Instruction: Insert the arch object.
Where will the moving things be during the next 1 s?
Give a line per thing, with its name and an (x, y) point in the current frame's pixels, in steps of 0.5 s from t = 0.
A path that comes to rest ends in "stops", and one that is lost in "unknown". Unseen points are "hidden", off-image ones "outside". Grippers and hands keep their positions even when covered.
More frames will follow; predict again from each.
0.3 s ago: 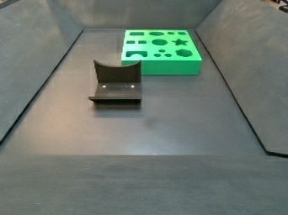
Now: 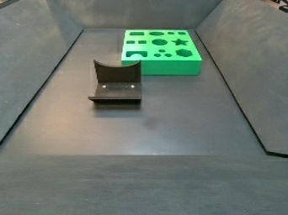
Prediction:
green arch block: hidden (141, 4) (136, 28)

